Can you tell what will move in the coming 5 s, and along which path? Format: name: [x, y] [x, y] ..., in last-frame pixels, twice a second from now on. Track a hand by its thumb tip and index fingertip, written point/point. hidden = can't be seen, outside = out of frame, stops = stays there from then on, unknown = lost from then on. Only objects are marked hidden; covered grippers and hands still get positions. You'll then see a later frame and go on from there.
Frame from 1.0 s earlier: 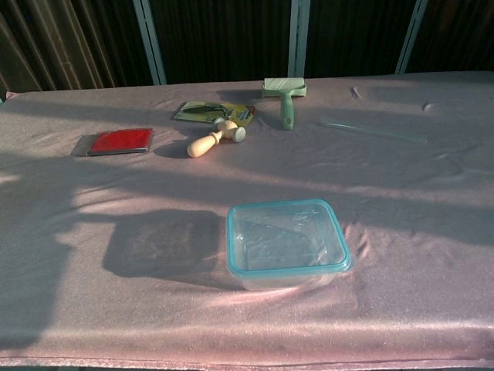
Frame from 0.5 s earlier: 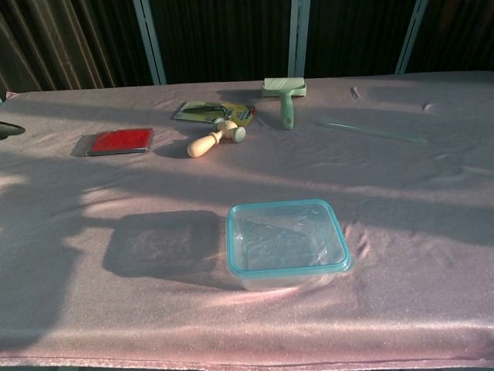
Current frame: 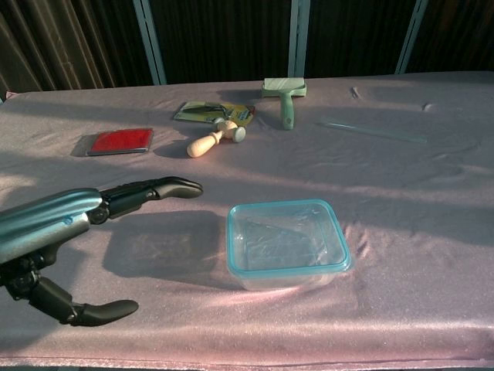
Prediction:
clear plastic container: [287, 247] [287, 247] [287, 247] [291, 246] [308, 250] [324, 256] [322, 255] [320, 253] [317, 252] stops
translucent blue lid: [287, 237] [287, 237] [287, 237] [291, 236] [310, 241] [326, 246] [325, 245] [322, 244] [319, 242] [318, 242] [316, 241]
left robot hand: [137, 306]/[202, 190] [248, 309]/[298, 206] [260, 286]/[298, 198] [265, 281]/[296, 193] [283, 288]/[312, 196] [298, 293]/[327, 200] [297, 292]/[326, 199] [295, 290]/[323, 198] [292, 288]/[321, 196] [290, 288]/[319, 196] [289, 287]/[316, 196]
right robot hand: outside outside outside outside outside [427, 277]/[397, 240] [406, 278]/[390, 256] [396, 276]/[383, 258] [386, 278]/[375, 263] [381, 278]/[371, 264] [379, 273]/[372, 259]

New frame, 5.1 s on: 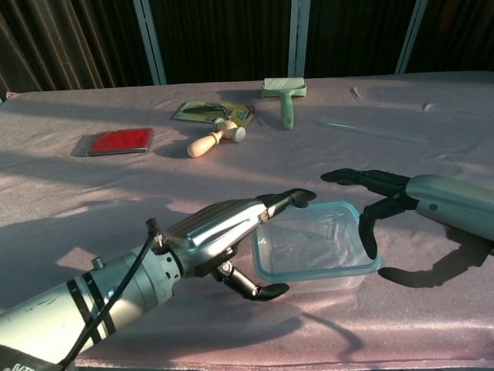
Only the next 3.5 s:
clear plastic container: [313, 250] [312, 250] [309, 249] [311, 254] [308, 254] [298, 254] stops
translucent blue lid: [315, 240] [313, 240] [308, 237] [310, 239] [311, 227] [323, 187] [368, 151] [364, 199]
left robot hand: [289, 287]/[316, 196] [286, 288]/[313, 197] [282, 288]/[309, 195] [281, 290]/[311, 194] [275, 273]/[304, 175] [226, 216]/[253, 123] [111, 178]/[134, 98] [21, 195]/[49, 118]
right robot hand: [378, 271]/[373, 258] [378, 259]/[375, 247] [369, 247]/[367, 234] [357, 240]/[356, 230] [354, 229]/[358, 223] [364, 193]/[367, 186] [398, 155]/[403, 150] [427, 215]/[378, 142]

